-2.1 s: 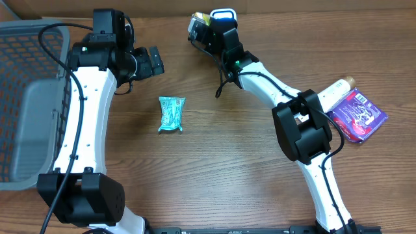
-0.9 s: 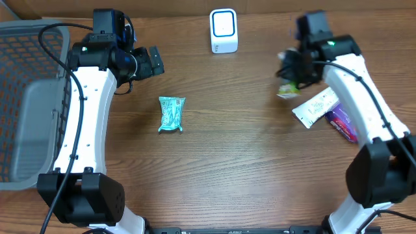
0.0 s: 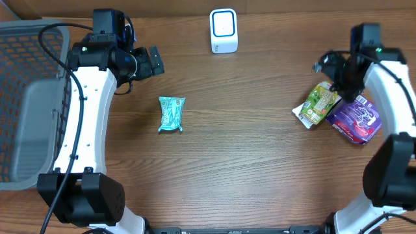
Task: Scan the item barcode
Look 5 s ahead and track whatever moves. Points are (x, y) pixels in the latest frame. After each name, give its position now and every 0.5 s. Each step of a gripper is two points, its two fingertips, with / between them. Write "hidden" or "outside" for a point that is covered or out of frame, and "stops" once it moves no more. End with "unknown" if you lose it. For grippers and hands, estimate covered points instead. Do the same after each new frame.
green snack pouch: (319, 103) (315, 105) (310, 101) (307, 98) stops
teal packet: (172, 114) (172, 114) (172, 114) (179, 114) (197, 114) (215, 114) (229, 106) (229, 106) (229, 106) (220, 105) (225, 95)
right gripper: (332, 89)/(316, 68) (266, 84)/(246, 67) (208, 108)/(200, 91) (181, 122)/(180, 106) (202, 120)/(200, 106) (223, 118)/(219, 106) (240, 107)/(237, 93) (248, 96)/(240, 89) (239, 105)/(233, 97) (234, 109)/(231, 105) (238, 97)/(236, 93)

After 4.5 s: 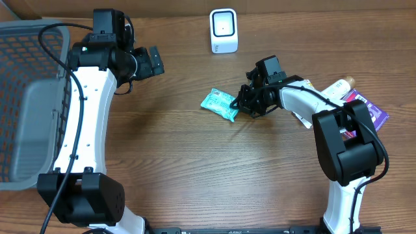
teal packet: (220, 105) (225, 95) (231, 85) (245, 73) (244, 30) (242, 6) (244, 4) (239, 7) (237, 8) (273, 36) (309, 64)
right gripper: (234, 109)/(231, 105) (238, 97)/(236, 93) (244, 87)/(243, 83) (258, 77)/(258, 73) (253, 38)/(254, 32) (244, 11)/(247, 7) (242, 5)/(247, 3) (235, 5)/(240, 5) (233, 7)/(239, 6) (274, 36)/(278, 33) (315, 65)/(317, 60)

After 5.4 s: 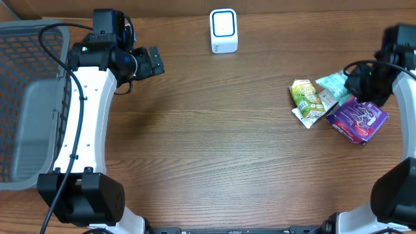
teal packet: (337, 86) (346, 101) stops
left gripper: (95, 36)/(155, 47) (95, 36)/(155, 47) (95, 36)/(155, 47) (95, 36)/(155, 47) (95, 36)/(155, 47) (95, 36)/(155, 47) (95, 36)/(155, 47) (95, 36)/(155, 47) (95, 37)/(154, 48) (100, 44)/(158, 54) (111, 73)/(164, 81)
right gripper: (347, 88)/(348, 82) (364, 91)/(362, 80) (375, 98)/(371, 83) (361, 117)/(360, 91) (330, 109)/(345, 87) (309, 118)/(349, 116) (309, 129)/(347, 129) stops

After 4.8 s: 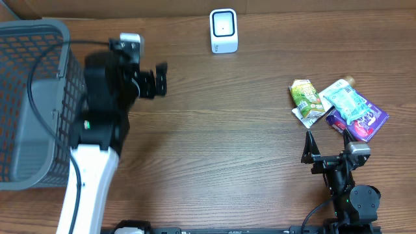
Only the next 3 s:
left gripper: (108, 53)/(165, 63) (115, 102)/(161, 107) (119, 131)/(161, 135) stops

